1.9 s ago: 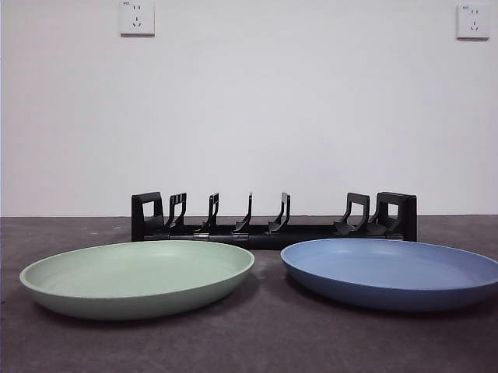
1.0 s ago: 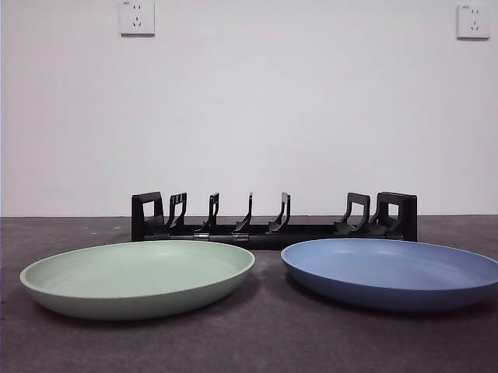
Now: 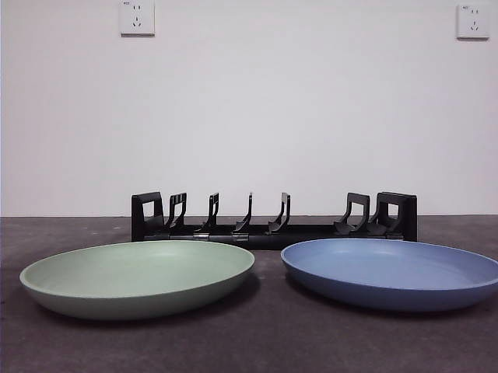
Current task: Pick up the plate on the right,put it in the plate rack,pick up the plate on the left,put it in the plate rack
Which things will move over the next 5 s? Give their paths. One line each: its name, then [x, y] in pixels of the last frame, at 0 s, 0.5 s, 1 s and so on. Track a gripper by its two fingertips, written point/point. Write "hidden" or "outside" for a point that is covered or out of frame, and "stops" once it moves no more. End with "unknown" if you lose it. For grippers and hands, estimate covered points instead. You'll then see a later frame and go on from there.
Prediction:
blue plate: [391, 274] [391, 274] [391, 274] [391, 274] [391, 274] [391, 274] [391, 274] [385, 274] [381, 192] [367, 97] [348, 52]
left gripper: outside outside outside [59, 5]/[101, 0] [70, 6]/[112, 0] [74, 6]/[116, 0] [75, 7]/[117, 0] [75, 7]/[117, 0] outside [243, 54]/[249, 0] [261, 65]/[273, 1]
right gripper: outside outside outside [457, 79]/[496, 89] [442, 165]/[496, 177] [429, 228]/[496, 238] [442, 256]/[483, 262] [455, 270]/[469, 272] [451, 181]/[460, 182] [443, 90]/[453, 92] [426, 47]/[435, 51]

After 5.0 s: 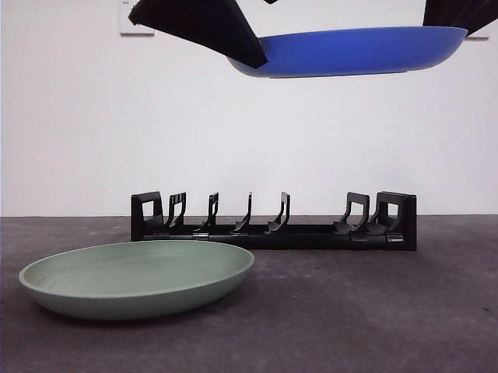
blue plate: [347, 51] [339, 30] [325, 32] [292, 57] [242, 38] [208, 66] [197, 133] [190, 165] [191, 174] [194, 179] [194, 179]
black plate rack: [274, 225] [274, 225] [274, 225] [274, 225] [274, 225] [274, 225] [274, 225] [269, 225] [264, 225] stops
left gripper: [262, 65]/[275, 1] [261, 57]/[265, 12] [269, 53]/[264, 33] [270, 52]/[263, 36] outside [208, 44]/[205, 40] [207, 97]/[204, 93] [203, 137]/[201, 133] [211, 146]/[209, 142] [216, 152]/[216, 145] outside
right gripper: [425, 47]/[434, 51] [411, 51]/[417, 57] [397, 47]/[404, 54] [374, 12]/[391, 24] outside outside outside outside outside outside [350, 0]/[379, 0]

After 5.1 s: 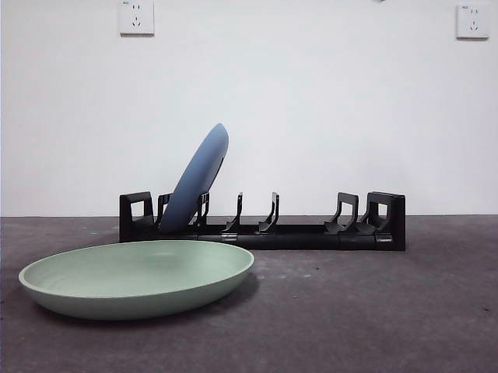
green plate: [137, 278] [137, 278] [137, 278] [137, 278] [137, 278] [136, 279] [135, 281] [184, 216] [255, 117] [282, 77] [275, 64]
left gripper: outside outside outside outside outside outside outside outside [132, 42]/[179, 14] [179, 94]/[214, 59] [198, 87]/[205, 64]
right gripper: [350, 0]/[379, 0] [249, 141]/[279, 160] [224, 214]/[262, 231] [217, 231]/[260, 243] [216, 245]/[255, 256] [223, 260]/[246, 265] [232, 263]/[241, 264] [277, 200]/[282, 200] [340, 108]/[347, 108] [363, 75]/[372, 77] [366, 71]/[375, 74]

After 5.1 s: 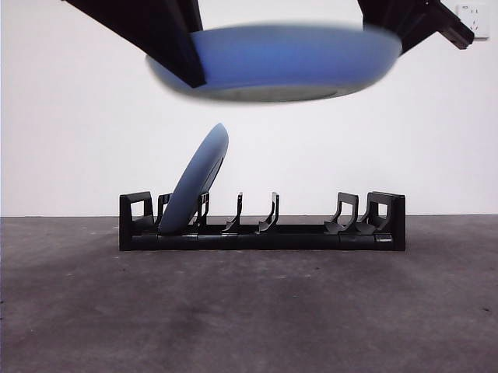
green plate: [274, 63] [273, 63] [271, 66] [307, 34] [284, 50] [278, 117] [269, 165] [269, 176] stops
left gripper: [199, 85]/[202, 64] [211, 81]/[212, 62] [229, 68]/[227, 52] [307, 0]/[300, 0] outside [295, 93]/[293, 89] [288, 144]/[286, 140] [287, 157]/[288, 153] [276, 147]/[297, 142] [262, 113]/[287, 105] outside
right gripper: [366, 71]/[375, 74] [366, 66]/[379, 74] [344, 48]/[375, 79] outside outside outside outside outside outside outside outside

